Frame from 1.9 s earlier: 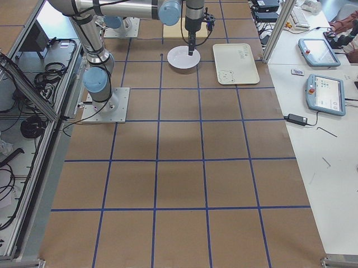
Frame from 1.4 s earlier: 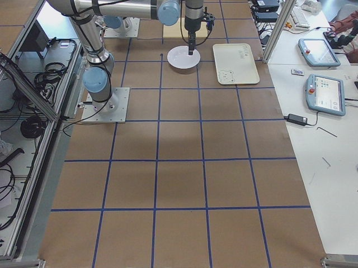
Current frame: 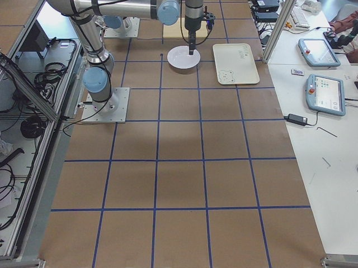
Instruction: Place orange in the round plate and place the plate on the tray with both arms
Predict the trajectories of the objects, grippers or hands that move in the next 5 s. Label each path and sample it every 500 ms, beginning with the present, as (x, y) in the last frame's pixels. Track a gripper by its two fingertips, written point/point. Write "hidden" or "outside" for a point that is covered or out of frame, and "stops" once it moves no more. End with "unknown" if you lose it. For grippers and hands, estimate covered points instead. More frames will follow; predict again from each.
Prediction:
orange: hidden hidden hidden hidden hidden hidden hidden hidden (184, 41) (183, 45) (182, 50)
robot's left gripper: outside outside outside (193, 2)/(187, 9) (196, 10)/(190, 17) (192, 16)/(187, 22) (193, 17)/(190, 21) (191, 22)/(189, 26) (183, 38)/(182, 44) (180, 50)/(180, 56) (188, 34)/(189, 42)

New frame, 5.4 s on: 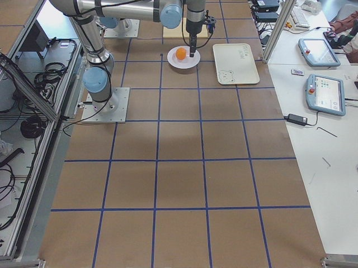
robot's left gripper: (190, 14)/(193, 20) outside/(194, 1) outside stops
robot's right gripper: (191, 46)/(192, 57) (194, 50)/(195, 60) (198, 56)/(198, 67) (189, 63)/(189, 74) (185, 61)/(184, 73) (191, 59)/(190, 71) (190, 62)/(190, 72) (188, 59)/(188, 69) (187, 61)/(187, 71) (186, 64)/(186, 68) (187, 64)/(187, 65)

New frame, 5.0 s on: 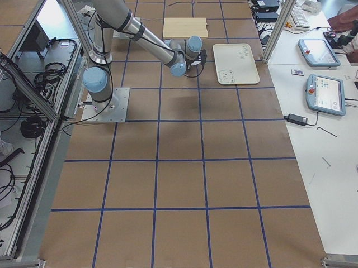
white round plate: (185, 56) (192, 52) (205, 49) (218, 50) (227, 54) (231, 58) stops
robot's right gripper: (187, 64)/(187, 66) (196, 60)/(196, 61) (211, 52)/(211, 52) (226, 53)/(226, 54) (230, 59)/(230, 60) (232, 64)/(232, 65) (231, 65)/(231, 66) (234, 62)/(234, 68) (237, 54)/(236, 68) (222, 47)/(220, 60) (206, 41)/(204, 53)

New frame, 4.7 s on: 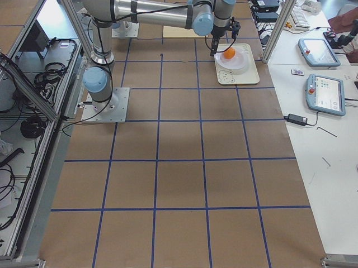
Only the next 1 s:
robot's right gripper: (214, 44)/(213, 56) (203, 40)/(201, 51) (198, 34)/(196, 45)

